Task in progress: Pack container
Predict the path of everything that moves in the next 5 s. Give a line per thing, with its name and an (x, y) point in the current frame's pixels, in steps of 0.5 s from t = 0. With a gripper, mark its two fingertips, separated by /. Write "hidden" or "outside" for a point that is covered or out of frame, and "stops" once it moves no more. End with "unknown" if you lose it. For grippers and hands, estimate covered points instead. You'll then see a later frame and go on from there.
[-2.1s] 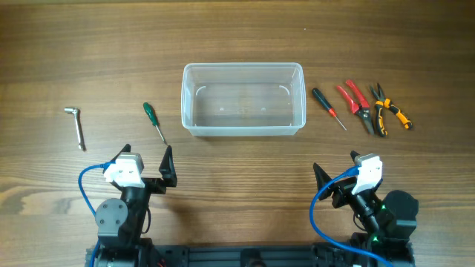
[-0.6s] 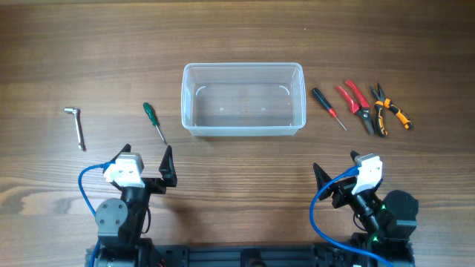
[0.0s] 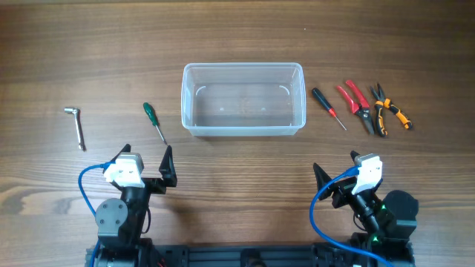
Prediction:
robot's right gripper: (315, 165)/(349, 153) (315, 165)/(349, 153) (315, 165)/(349, 153) (317, 159)/(350, 147) (325, 158)/(362, 143) (332, 173)/(372, 156) (337, 176)/(380, 161) (340, 141)/(383, 129) (358, 99)/(399, 105) (410, 65)/(447, 86) (396, 78)/(435, 89)

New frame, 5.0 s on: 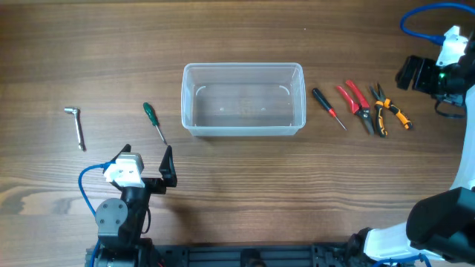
robot's right gripper: (396, 78)/(435, 89) (370, 105)/(408, 109) (387, 101)/(425, 113) (408, 92)/(449, 87) (395, 112)/(428, 101) (394, 118)/(426, 106) (390, 115)/(421, 101) (385, 122)/(415, 108) (384, 120)/(413, 107) (379, 119)/(408, 108) (384, 116)/(401, 110)

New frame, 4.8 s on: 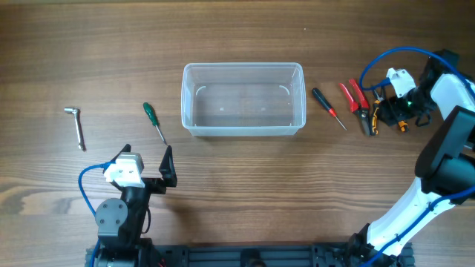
orange and black pliers: (386, 111) (386, 111) (386, 111) (380, 93) (374, 71) (360, 56) (318, 71) (276, 85) (250, 95) (251, 98) (263, 112)
robot's right gripper: (381, 118)/(404, 109) (387, 115)/(397, 111) (390, 114)/(395, 112) (393, 110)/(396, 109) (400, 84)/(403, 83) (351, 45)/(354, 42) (274, 71)/(276, 68) (259, 81)/(260, 78) (253, 92)/(255, 90) (250, 89)/(251, 86) (250, 87)/(251, 84)

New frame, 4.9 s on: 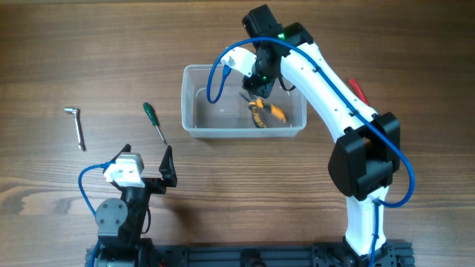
robot's right gripper: (250, 88)/(251, 84) (249, 83)/(253, 74) (296, 67)/(326, 40) (335, 71)/(369, 49) (335, 77)/(368, 65) (359, 83)/(393, 79) (360, 81)/(394, 77) (352, 90)/(384, 88) (343, 102)/(374, 99) (341, 97)/(372, 96) (356, 97)/(389, 99)

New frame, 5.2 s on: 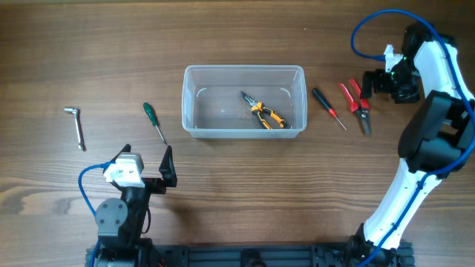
robot's right gripper: (361, 97)/(394, 101) (360, 97)/(392, 96) (362, 97)/(393, 95) (362, 97)/(393, 95) (359, 102)/(390, 101) (356, 99)/(387, 98) (356, 98)/(388, 97) (356, 97)/(388, 96) (355, 100)/(387, 99) (361, 99)/(383, 99) (365, 98)/(380, 98)

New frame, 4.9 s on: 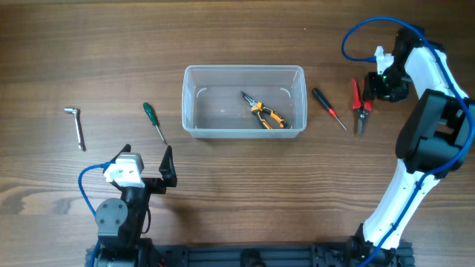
red-handled snips: (361, 105) (364, 104) (366, 105) (368, 105) (371, 96) (363, 73) (309, 66) (257, 92) (244, 100) (244, 104) (241, 107)
robot's right gripper: (364, 98)/(380, 98) (368, 98)/(377, 98) (370, 97)/(374, 98) (371, 97)/(374, 97) (374, 89)/(376, 89) (381, 60)/(384, 60) (297, 53)/(299, 51) (243, 79)/(244, 76) (238, 88)/(240, 85) (238, 95)/(240, 93) (236, 98)/(242, 90)

